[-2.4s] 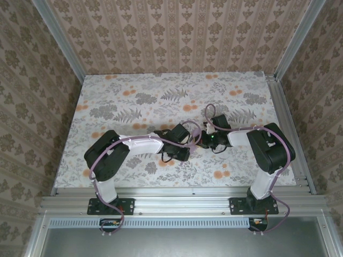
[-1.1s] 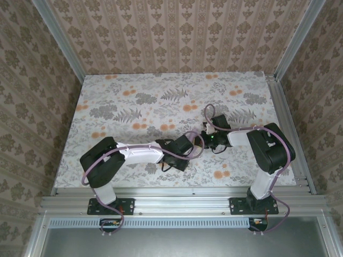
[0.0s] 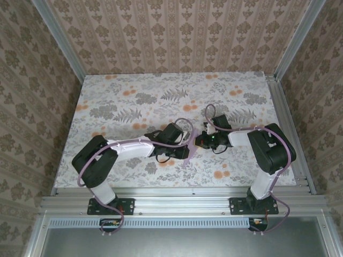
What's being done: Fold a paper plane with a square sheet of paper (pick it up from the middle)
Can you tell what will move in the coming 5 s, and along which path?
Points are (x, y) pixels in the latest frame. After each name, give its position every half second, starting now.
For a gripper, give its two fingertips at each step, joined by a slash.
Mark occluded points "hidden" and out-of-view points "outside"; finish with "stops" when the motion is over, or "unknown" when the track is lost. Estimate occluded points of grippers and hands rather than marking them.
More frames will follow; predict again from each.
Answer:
robot's left gripper: (186, 154)/(187, 155) (188, 160)/(188, 160) stops
robot's right gripper: (195, 144)/(195, 144) (195, 144)/(195, 144) (196, 144)/(197, 144) (189, 145)/(189, 145) (188, 148)/(188, 148) (188, 147)/(188, 147) (190, 143)/(190, 143) (192, 137)/(193, 137) (195, 129)/(196, 129) (202, 128)/(202, 128) (190, 143)/(191, 143)

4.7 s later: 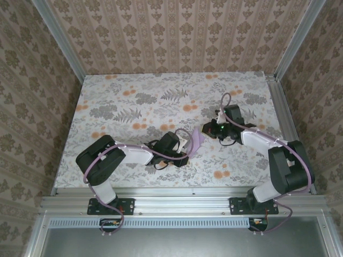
robot's left gripper: (187, 161)/(187, 161) (187, 162)/(187, 162) (187, 162)/(187, 162) (186, 163)/(187, 163) (186, 163)/(186, 163) (186, 165)/(186, 165) (185, 166)/(188, 167) (183, 147)/(191, 152) (181, 152)/(190, 159) (182, 153)/(187, 157) (183, 156)/(183, 156)
robot's right gripper: (201, 131)/(201, 131) (189, 146)/(189, 146) (189, 141)/(189, 141) (191, 138)/(191, 139) (193, 134)/(194, 134) (198, 127)/(199, 128) (204, 128)/(206, 130) (207, 138)/(213, 142) (210, 146)/(218, 150) (211, 150)/(220, 154) (205, 150)/(213, 156)

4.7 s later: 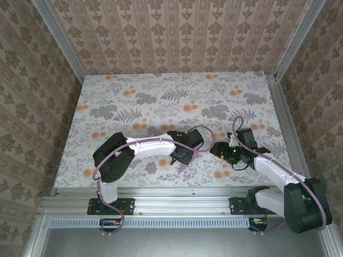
purple folded paper plane: (192, 150) (191, 150) (191, 148) (190, 148) (189, 147) (188, 147) (187, 147) (186, 147) (186, 141) (183, 143) (182, 144)
robot's left gripper: (181, 156)/(184, 158) (182, 155)/(182, 155) (182, 154)/(182, 154) (182, 155)/(182, 155) (182, 155)/(182, 155) (182, 154)/(182, 154) (181, 154)/(181, 154) (180, 153)/(182, 153) (172, 148)/(178, 147) (158, 150)/(165, 149) (156, 153)/(163, 151)
robot's right gripper: (210, 151)/(218, 156) (200, 150)/(207, 156) (190, 156)/(197, 162) (185, 156)/(192, 161) (185, 156)/(190, 161) (183, 156)/(186, 159) (184, 156)/(186, 158) (183, 156)/(184, 157) (188, 151)/(188, 151) (185, 152)/(186, 152) (184, 153)/(186, 153)

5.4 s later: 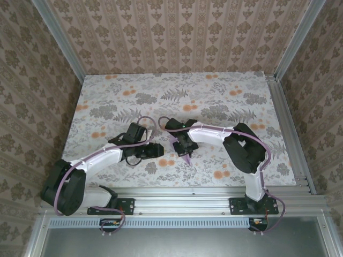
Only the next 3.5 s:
robot's left gripper: (156, 154)/(163, 153) (156, 153)/(164, 151) (153, 138)/(167, 139) (130, 123)/(148, 128) (104, 126)/(123, 126) (106, 122)/(125, 123) stops
robot's right gripper: (183, 153)/(185, 153) (182, 154)/(186, 152) (181, 144)/(189, 141) (198, 132)/(215, 128) (227, 124)/(246, 125) (231, 120)/(249, 121) (229, 117)/(247, 118) (229, 117)/(247, 117)

